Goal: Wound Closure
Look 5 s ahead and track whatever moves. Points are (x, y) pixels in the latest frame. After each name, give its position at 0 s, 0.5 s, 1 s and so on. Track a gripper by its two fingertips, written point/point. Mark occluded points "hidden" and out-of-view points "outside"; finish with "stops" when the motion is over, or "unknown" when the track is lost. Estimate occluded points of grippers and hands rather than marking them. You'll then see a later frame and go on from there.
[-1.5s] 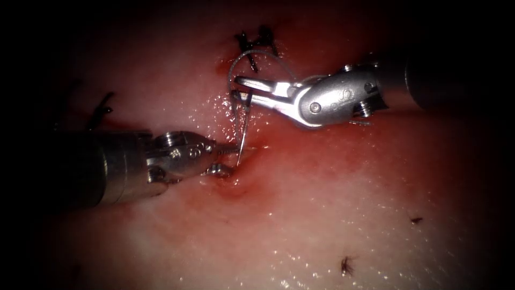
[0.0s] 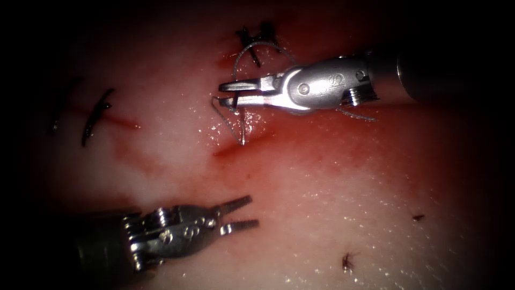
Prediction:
curved suture needle: (239, 119) (238, 123) (237, 126) (236, 127) (235, 126) (234, 122) (232, 139) (236, 167) (243, 176) (246, 146) (244, 139)
gray suture thread: (262, 85) (259, 87) (257, 88) (255, 89) (254, 89) (253, 87) (253, 92) (262, 95) (267, 96) (259, 92) (261, 97)
left gripper: (251, 198)/(258, 223) (248, 204)/(255, 227) (246, 209)/(252, 231) (245, 211)/(251, 231) (245, 210)/(250, 228) (247, 208)/(250, 223) (247, 208)/(250, 222) (249, 211)/(250, 222) (228, 204)/(232, 220) (248, 178)/(254, 203) (263, 172)/(267, 189)
right gripper: (220, 88)/(220, 102) (217, 93)/(218, 107) (214, 98)/(217, 112) (211, 98)/(215, 112) (210, 94)/(214, 108) (210, 91)/(214, 103) (206, 106)/(210, 118) (212, 137)/(215, 149) (225, 155)/(233, 178) (289, 128)/(300, 155) (289, 147)/(302, 187)

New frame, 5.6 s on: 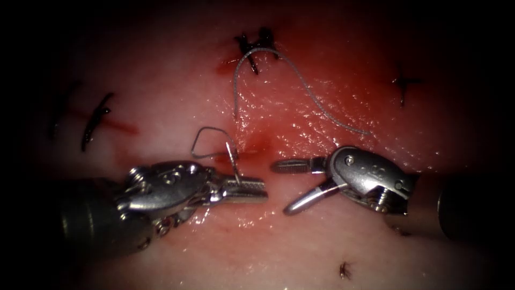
curved suture needle: (233, 161) (222, 238) (169, 270) (174, 254) (161, 222) (143, 194) (132, 182) (134, 189) (132, 188) (128, 178) (125, 170)
gray suture thread: (266, 105) (278, 113) (270, 117) (272, 117) (246, 157) (227, 145) (219, 121) (216, 135) (208, 144) (201, 138) (197, 129)
left gripper: (264, 184)/(267, 196) (260, 252)/(261, 268) outside outside (153, 248)/(154, 269) (141, 238)/(143, 258) (130, 229)/(133, 248) (133, 231)/(136, 251) (131, 229)/(135, 249) (127, 223)/(130, 243) (125, 218)/(128, 237)
right gripper: (271, 167)/(285, 212) (263, 168)/(276, 213) (241, 177)/(250, 227) (228, 184)/(228, 193) (217, 236)/(217, 245) (228, 215)/(231, 245) (233, 179)/(236, 213) (218, 200)/(218, 208) (219, 220)/(218, 240) (225, 223)/(224, 271) (259, 118)/(244, 158)

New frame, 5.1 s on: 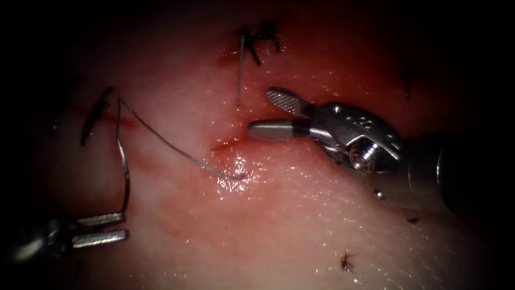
curved suture needle: (124, 169) (129, 177) (132, 176) (130, 223) (125, 239) (121, 244) (121, 246) (120, 246) (115, 247) (59, 205) (89, 198)
gray suture thread: (196, 127) (197, 127) (196, 127) (181, 127) (176, 126) (175, 125) (177, 121) (177, 121) (175, 122) (189, 119) (219, 109)
left gripper: (125, 217)/(128, 235) (129, 223)/(132, 241) (133, 223)/(136, 241) (92, 202)/(99, 271) outside outside (68, 161)/(105, 208) (90, 142)/(133, 185) (98, 164)/(126, 197) (105, 153)/(109, 160) (146, 127)/(150, 137)
right gripper: (267, 92)/(249, 128) (238, 62)/(214, 85) (227, 66)/(220, 75) (232, 60)/(221, 81) (244, 53)/(229, 85) (257, 47)/(239, 88) (269, 70)/(253, 122) (270, 101)/(257, 152) (266, 106)/(253, 158) (266, 118)/(254, 153) (249, 114)/(247, 122)

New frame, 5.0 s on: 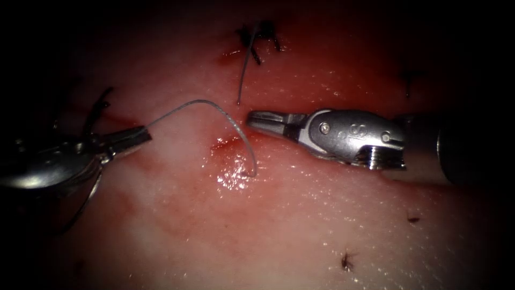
curved suture needle: (89, 198) (133, 201) (141, 207) (143, 205) (141, 197) (141, 205) (142, 216) (141, 190) (140, 165) (150, 167) (160, 176)
gray suture thread: (219, 109) (241, 103) (251, 112) (248, 112) (238, 108) (241, 109) (249, 111) (244, 115) (238, 118) (242, 116) (249, 113)
left gripper: (146, 127)/(150, 137) (203, 122)/(207, 131) (212, 130)/(217, 141) (213, 129)/(218, 139) (208, 122)/(213, 131) (210, 129)/(214, 139) (214, 139)/(218, 150) (214, 124)/(217, 134) (213, 108)/(216, 118) (220, 118)/(223, 128) (227, 129)/(230, 139)
right gripper: (249, 114)/(247, 122) (206, 118)/(204, 127) (207, 110)/(204, 119) (204, 118)/(202, 128) (199, 137)/(197, 147) (203, 122)/(201, 132) (209, 98)/(206, 108) (201, 114)/(201, 139) (193, 130)/(196, 170) (200, 118)/(200, 155) (212, 105)/(210, 136)

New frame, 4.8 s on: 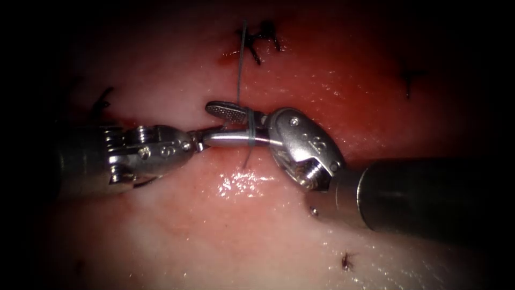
curved suture needle: (157, 172) (165, 179) (169, 180) (171, 179) (167, 163) (152, 124) (137, 84) hidden hidden hidden hidden
gray suture thread: (245, 114) (257, 113) (261, 115) (254, 116) (246, 114) (239, 108) (231, 101) (231, 97) (233, 95) (234, 100) (235, 106)
left gripper: (225, 127)/(228, 138) (230, 131)/(233, 141) (237, 126)/(239, 137) (238, 126)/(240, 136) (233, 110)/(235, 121) (219, 72)/(222, 82) (206, 33)/(209, 43) outside outside outside outside
right gripper: (206, 106)/(204, 139) (224, 102)/(224, 128) (249, 77)/(235, 111) (242, 77)/(224, 109) (238, 85)/(220, 113) (239, 107)/(226, 126) (239, 129)/(231, 140) (238, 148)/(232, 155) (240, 164)/(233, 171) (242, 175)/(235, 182) (235, 178)/(225, 188)

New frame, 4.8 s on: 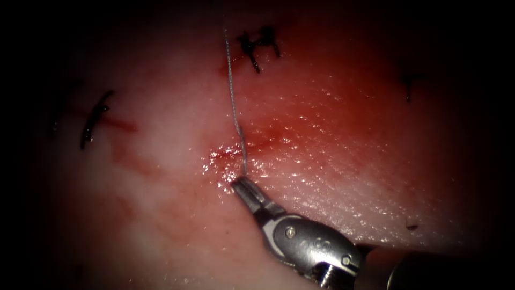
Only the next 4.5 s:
curved suture needle: hidden hidden (130, 29) (112, 94) (131, 148) (150, 158) (163, 149) (157, 145) stops
gray suture thread: (234, 106) (236, 105) (237, 101) (235, 94) (245, 114) (249, 117) (251, 117) (251, 129) (251, 136) (253, 141)
left gripper: outside outside outside (188, 19)/(192, 29) (211, 72)/(215, 84) (226, 89)/(229, 101) (235, 87)/(238, 97) (230, 86)/(233, 97) (230, 90)/(234, 102) (227, 90)/(231, 102)
right gripper: (240, 178)/(233, 184) (227, 177)/(215, 193) (221, 170)/(202, 199) (239, 135)/(214, 175) (230, 84)/(227, 92) (228, 76)/(226, 86) (231, 91)/(231, 102) (246, 143)/(252, 152) (236, 159)/(251, 176) (228, 164)/(257, 193)

